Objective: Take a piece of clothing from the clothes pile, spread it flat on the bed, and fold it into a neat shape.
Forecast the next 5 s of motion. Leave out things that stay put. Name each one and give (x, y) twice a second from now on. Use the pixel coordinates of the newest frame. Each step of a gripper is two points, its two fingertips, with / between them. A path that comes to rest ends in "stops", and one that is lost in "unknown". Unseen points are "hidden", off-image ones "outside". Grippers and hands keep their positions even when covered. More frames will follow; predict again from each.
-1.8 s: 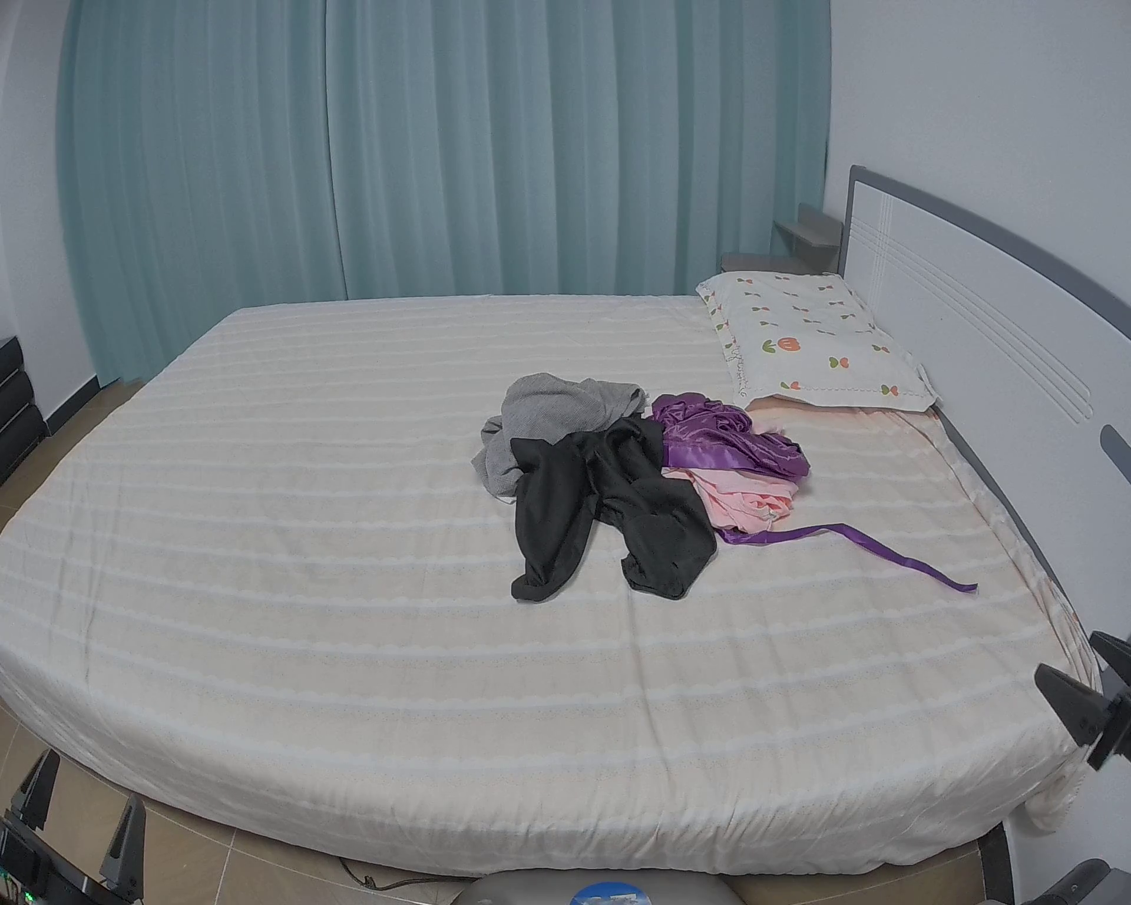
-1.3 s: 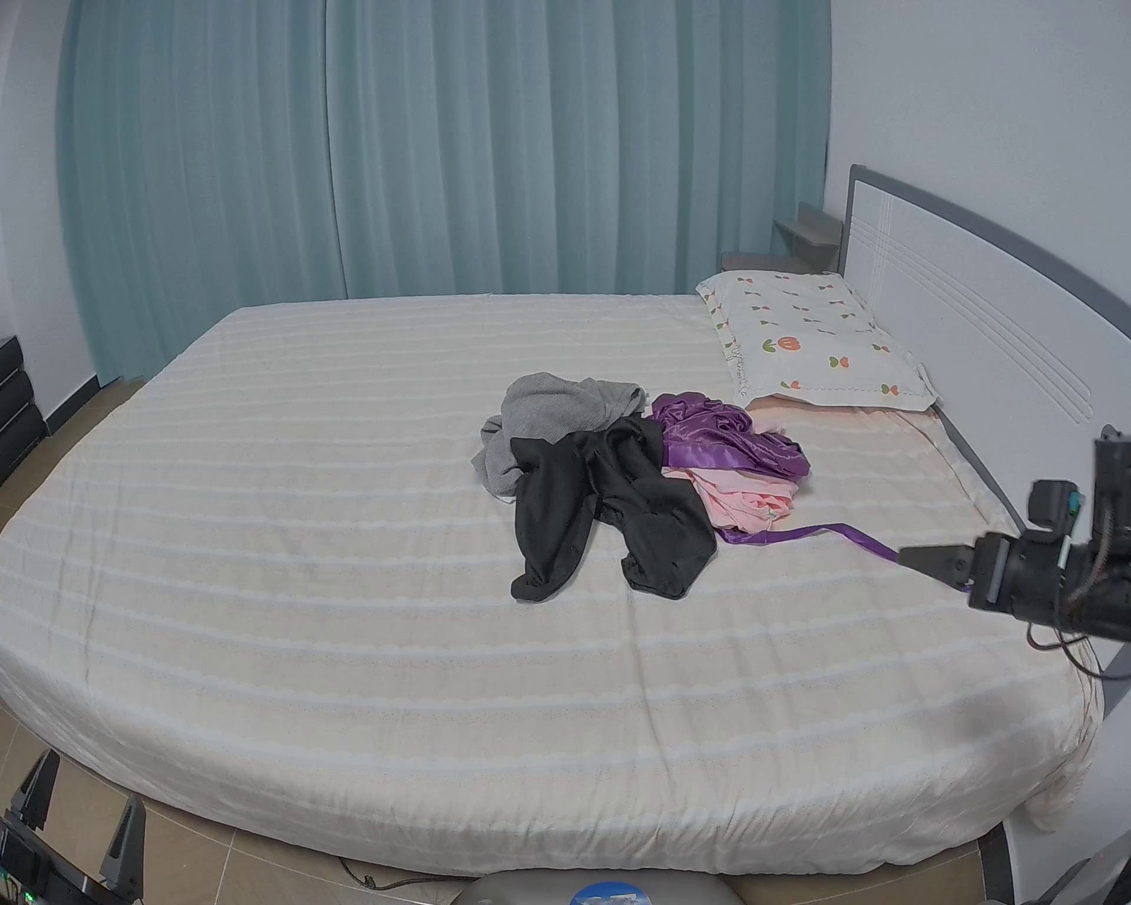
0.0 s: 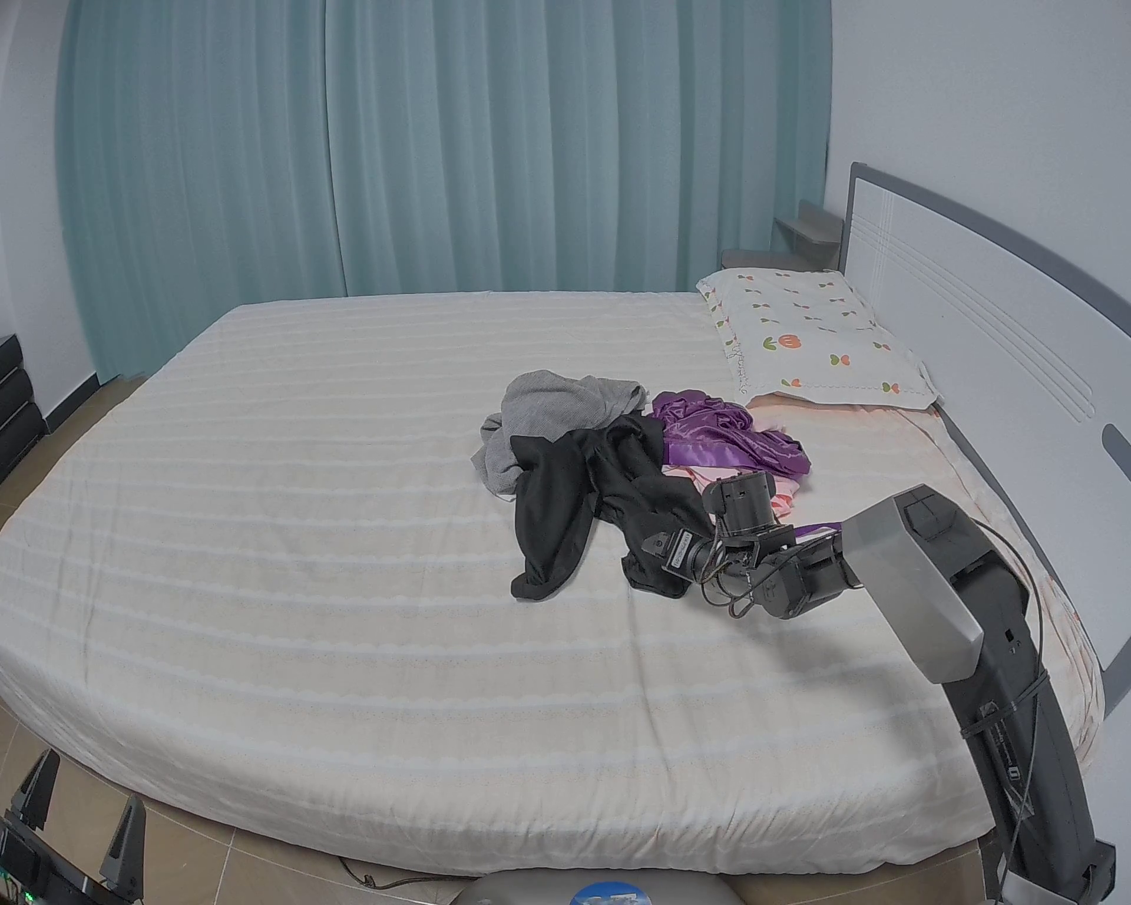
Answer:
black T-shirt: (611, 504) (611, 504) (610, 503) (618, 506) (668, 532) (735, 569) (742, 572) (732, 563) (727, 557) (728, 548) (730, 541)
robot's left gripper: (57, 754)/(137, 799) (57, 754)/(137, 799) (57, 754)/(137, 799) (57, 754)/(137, 799) (57, 754)/(137, 799) (59, 754)/(139, 800) (12, 700)/(70, 735) (148, 713)/(228, 763) (301, 714)/(387, 755) (473, 704)/(562, 731) (554, 686)/(637, 707)
robot's right gripper: (650, 547)/(709, 574) (652, 569)/(689, 585) (672, 553)/(676, 555) (703, 548)/(707, 551) (773, 428)/(777, 434) (836, 392)/(837, 397) (839, 400)/(840, 405) (819, 375)/(820, 380) (803, 371)/(805, 376) (803, 356)/(805, 361) (806, 336)/(808, 342)

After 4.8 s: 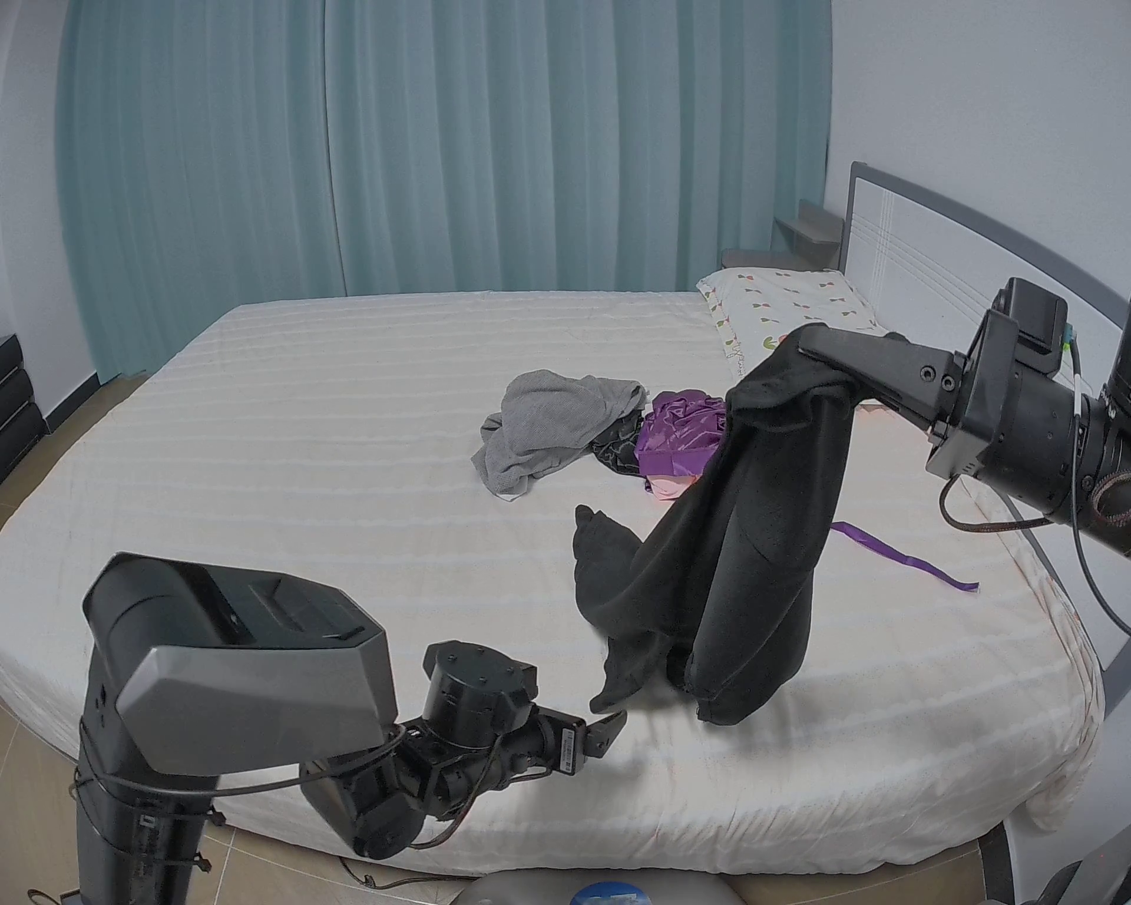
black T-shirt: (730, 537) (731, 546) (732, 554) (726, 562) (693, 503) (620, 570) (612, 589) (604, 609) (603, 614) (614, 611) (627, 611)
robot's left gripper: (533, 691)/(618, 714) (576, 685)/(655, 703) (603, 686)/(611, 687) (542, 603)/(547, 603) (409, 391)/(415, 388) (419, 489)/(424, 485) (443, 570)/(447, 567) (436, 613)/(440, 610) (434, 600)/(438, 597) (427, 588)/(431, 585) (426, 585)/(430, 582)
robot's right gripper: (806, 340)/(807, 345) (805, 333)/(806, 339) (808, 334)/(809, 340) (826, 356)/(828, 361) (850, 231)/(852, 236) (762, 460)/(766, 465) (732, 519)/(735, 522) (739, 556)/(743, 559) (742, 564)/(746, 567) (749, 552)/(752, 555) (754, 547)/(757, 551)

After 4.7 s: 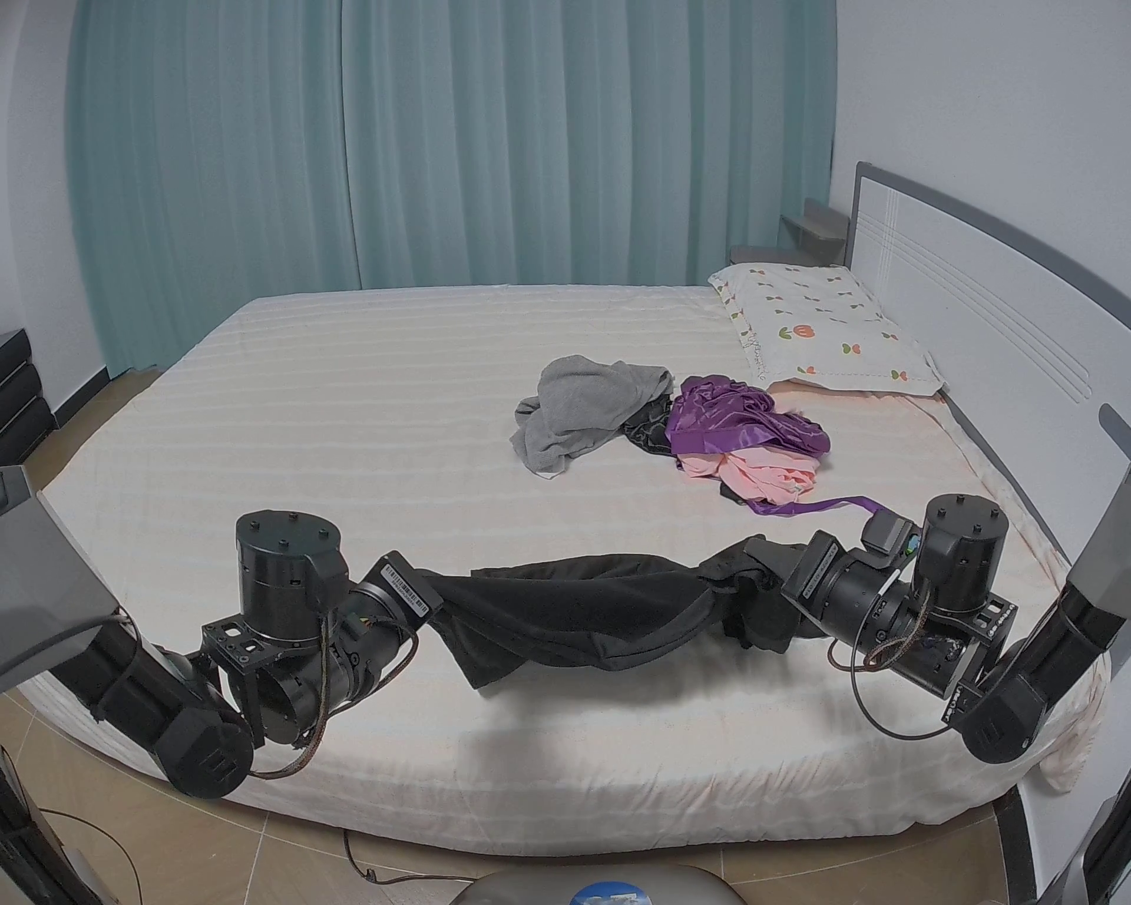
black T-shirt: (619, 610) (633, 611) (647, 613) (650, 618) (650, 623) (649, 628) (642, 631) (679, 600) (661, 548) (626, 492) (617, 531)
robot's left gripper: (427, 586)/(431, 582) (426, 583)/(429, 578) (426, 585)/(430, 581) (428, 588)/(432, 584) (426, 594)/(429, 590) (420, 596)/(424, 592) (411, 595)/(415, 591) (389, 575)/(394, 571) (319, 480)/(323, 476) (327, 338)/(331, 333) (376, 370)/(381, 366)
robot's right gripper: (752, 547)/(756, 551) (759, 543)/(762, 546) (764, 536)/(767, 539) (765, 536)/(768, 539) (762, 538)/(766, 541) (739, 536)/(743, 539) (744, 539)/(748, 543) (808, 478)/(811, 482) (938, 311)/(939, 316) (912, 209)/(914, 215) (830, 255)/(834, 260)

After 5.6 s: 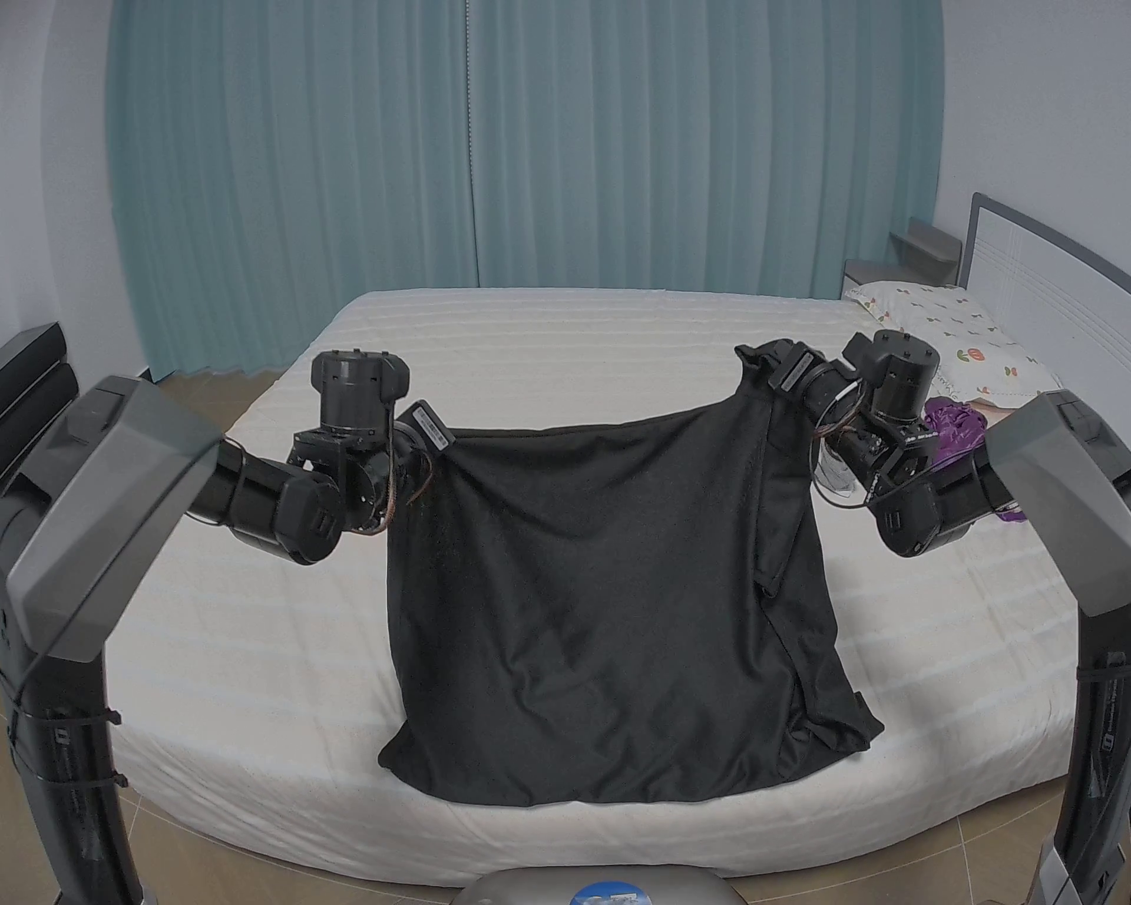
black T-shirt: (615, 606) (618, 641) (620, 675) (620, 675) (620, 675) (620, 675) (621, 674) (630, 668) (642, 659) (641, 657) (639, 646)
robot's left gripper: (420, 445)/(424, 442) (443, 515)/(447, 512) (419, 567)/(473, 522) (376, 553)/(420, 493) (369, 665)/(404, 595) (369, 670)/(402, 599) (373, 665)/(405, 593) (371, 666)/(404, 595) (373, 664)/(405, 592) (374, 665)/(406, 595) (374, 673)/(408, 603)
robot's right gripper: (782, 352)/(786, 355) (766, 435)/(770, 438) (735, 486)/(789, 516) (771, 468)/(820, 507) (735, 558)/(794, 590) (715, 583)/(776, 611) (768, 575)/(771, 577) (843, 516)/(846, 518) (855, 509)/(872, 524) (850, 520)/(890, 560) (865, 581)/(898, 631)

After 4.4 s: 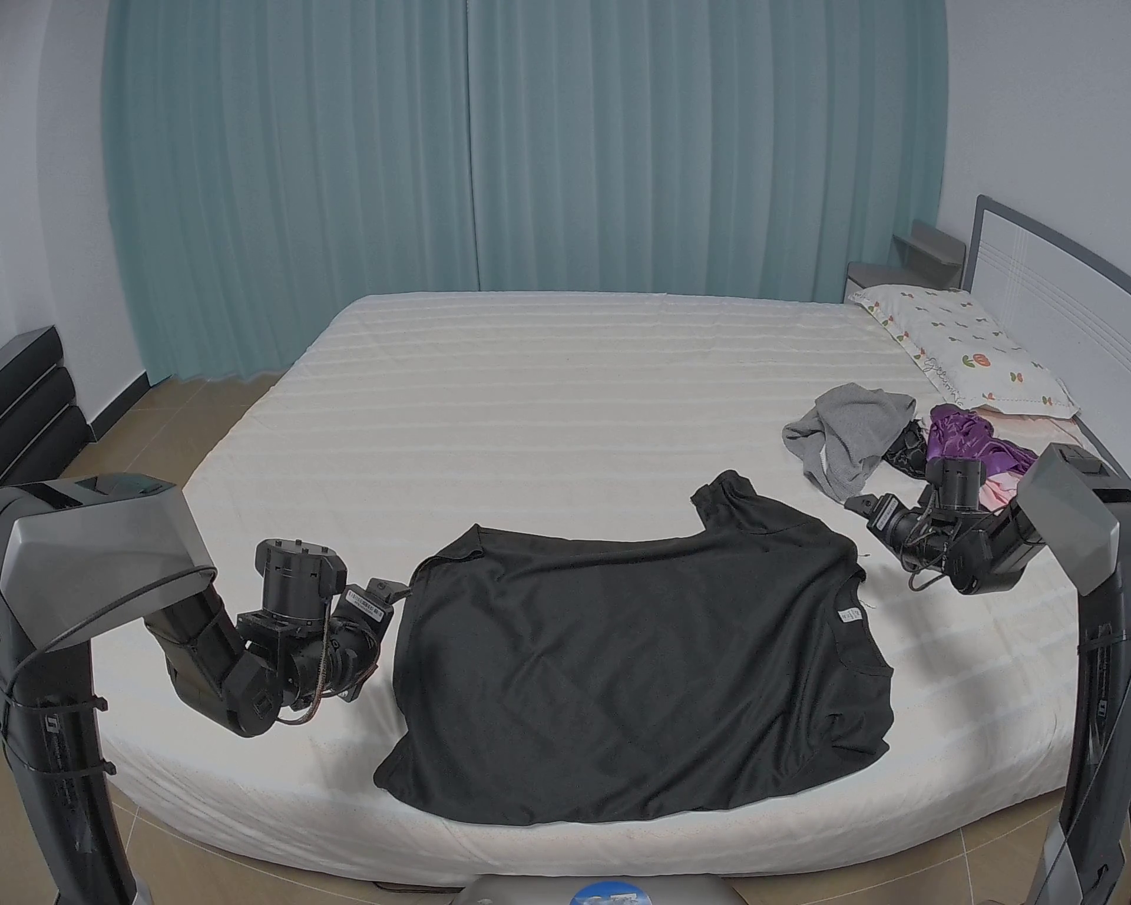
black T-shirt: (642, 659) (640, 648) (638, 637) (630, 628) (607, 632) stops
robot's left gripper: (374, 664)/(406, 594) (374, 671)/(407, 601) (378, 690)/(416, 623) (389, 698)/(430, 630) (361, 723)/(417, 670) (343, 749)/(405, 704) (336, 762)/(398, 719) (330, 755)/(377, 720) (339, 724)/(342, 722) (329, 697)/(333, 694) (325, 686)/(328, 683)
robot's right gripper: (848, 507)/(888, 546) (861, 574)/(898, 623) (870, 603)/(900, 657) (867, 609)/(897, 662) (867, 613)/(897, 666) (866, 617)/(897, 669) (866, 615)/(896, 666) (862, 621)/(893, 672) (845, 636)/(881, 681) (807, 660)/(852, 696) (811, 631)/(814, 633)

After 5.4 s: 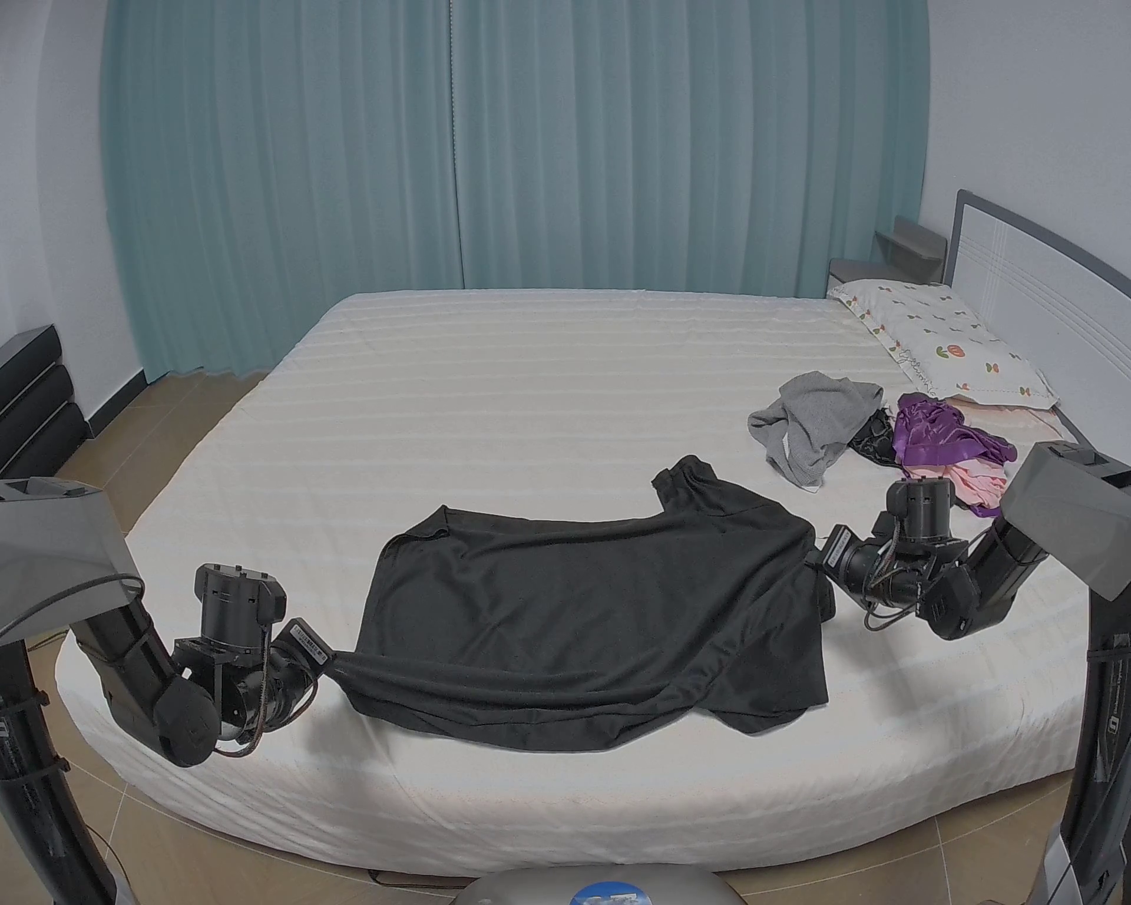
black T-shirt: (599, 617) (596, 610) (596, 612) (596, 612) (600, 617) (604, 622) (617, 643) (611, 651) stops
robot's left gripper: (314, 663)/(317, 660) (316, 665)/(318, 661) (319, 673)/(322, 670) (318, 675)/(321, 672) (318, 675)/(320, 672) (315, 700)/(319, 698) (316, 744)/(320, 742) (318, 755)/(322, 753) (317, 759)/(321, 758) (318, 763)/(322, 762) (317, 779)/(321, 778)
robot's right gripper: (808, 562)/(811, 564) (787, 536)/(793, 541) (771, 546)/(816, 583) (769, 633)/(820, 654) (782, 663)/(786, 664) (849, 698)/(851, 699) (886, 769)/(889, 769) (850, 761)/(901, 768) (840, 702)/(890, 713) (859, 710)/(863, 710) (894, 722)/(896, 723)

